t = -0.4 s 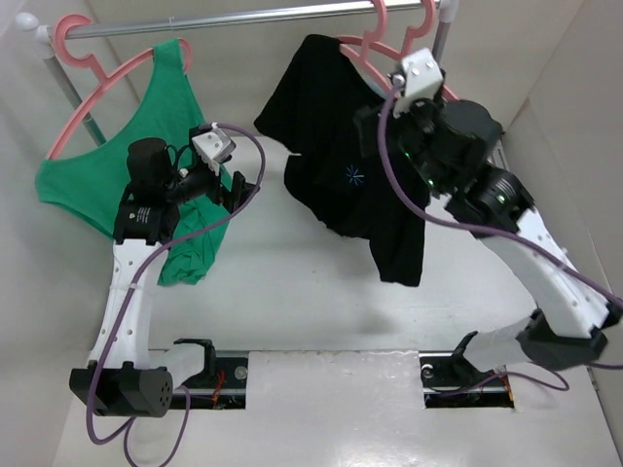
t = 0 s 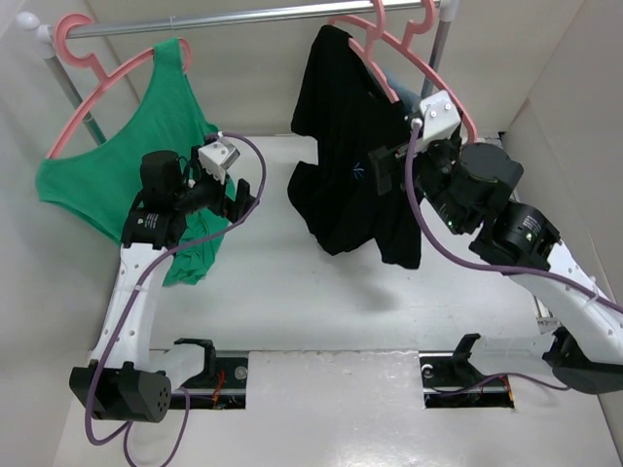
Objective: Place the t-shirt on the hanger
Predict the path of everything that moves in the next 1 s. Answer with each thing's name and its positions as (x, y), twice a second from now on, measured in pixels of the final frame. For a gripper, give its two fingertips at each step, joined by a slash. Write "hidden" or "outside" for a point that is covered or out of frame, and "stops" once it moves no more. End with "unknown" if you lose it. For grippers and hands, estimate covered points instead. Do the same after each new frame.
pink hanger: (409, 58) (407, 64) (405, 74)
blue denim garment: (402, 115) (400, 121) (398, 128)
robot's left gripper: (229, 176)/(258, 200) (213, 205)/(247, 220) (200, 218)/(237, 221)
robot's right gripper: (371, 149)/(416, 126) (377, 271)/(409, 254) (382, 294)/(412, 291)

